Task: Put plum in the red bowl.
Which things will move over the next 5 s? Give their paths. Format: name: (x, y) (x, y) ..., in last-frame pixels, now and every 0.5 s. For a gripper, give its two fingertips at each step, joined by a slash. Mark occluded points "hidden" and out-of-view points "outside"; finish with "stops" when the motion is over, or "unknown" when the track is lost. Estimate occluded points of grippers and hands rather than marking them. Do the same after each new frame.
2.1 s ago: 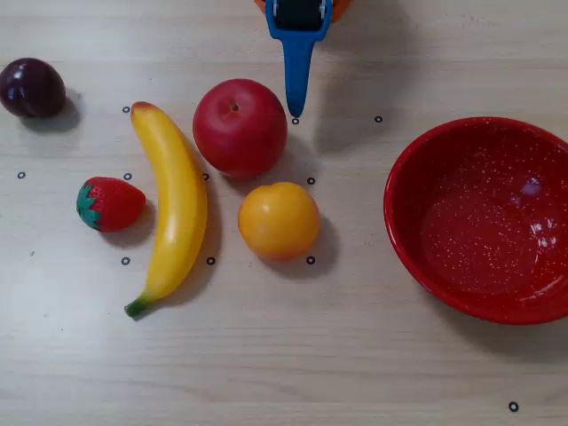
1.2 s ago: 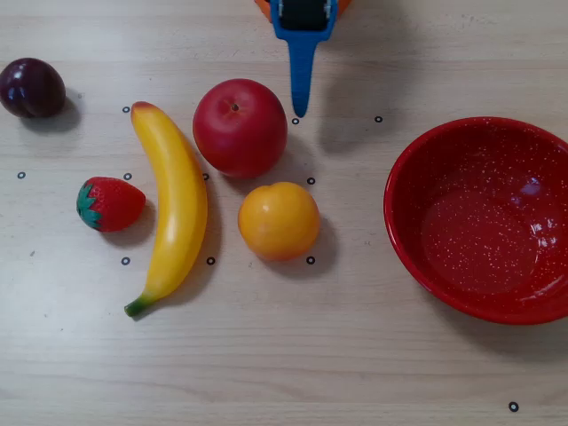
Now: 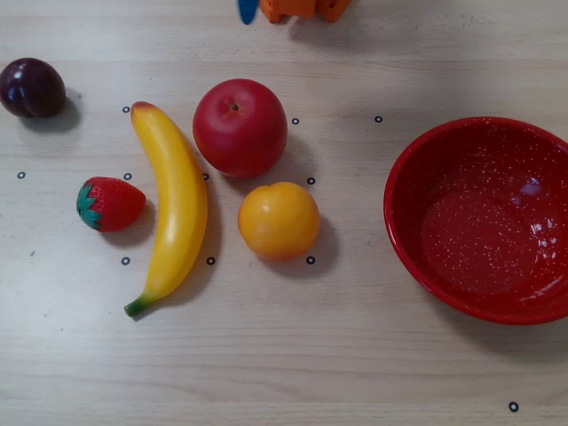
blue robot gripper: (247, 23)/(248, 19) (152, 31)/(160, 17) (44, 38)/(54, 20) (10, 62)/(29, 17) (1, 89)/(33, 27) (0, 110)/(41, 45) (1, 139)/(45, 64) (0, 152)/(43, 73) (7, 152)/(41, 75) (19, 150)/(41, 75) (26, 145)/(40, 75)

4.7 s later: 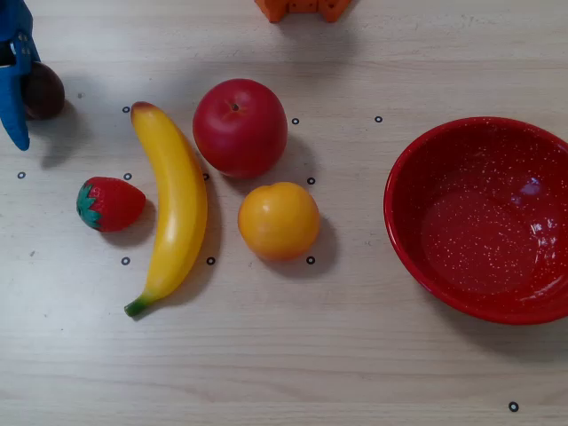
dark purple plum: (31, 91) (30, 91) (29, 91) (31, 88) (49, 49) (125, 17) (389, 55) (508, 128) (499, 188) (495, 225) (496, 229)
blue robot gripper: (24, 149)/(41, 75) (28, 143)/(40, 75) (32, 137)/(38, 75) (34, 133)/(40, 72) (47, 94)/(58, 40) (125, 61)/(129, 15) (421, 99)/(369, 62) (565, 167)/(473, 136) (553, 221)/(465, 190) (527, 226)/(456, 201) (452, 160)/(418, 147)

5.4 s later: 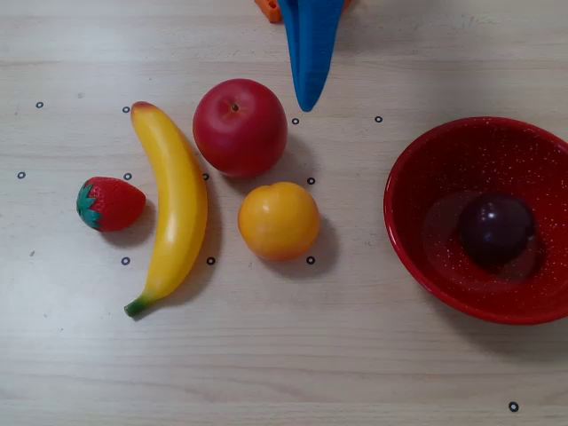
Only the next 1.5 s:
blue robot gripper: (308, 111)/(304, 108) (297, 122)/(298, 117) (296, 119)/(299, 115) (300, 116)/(301, 113)

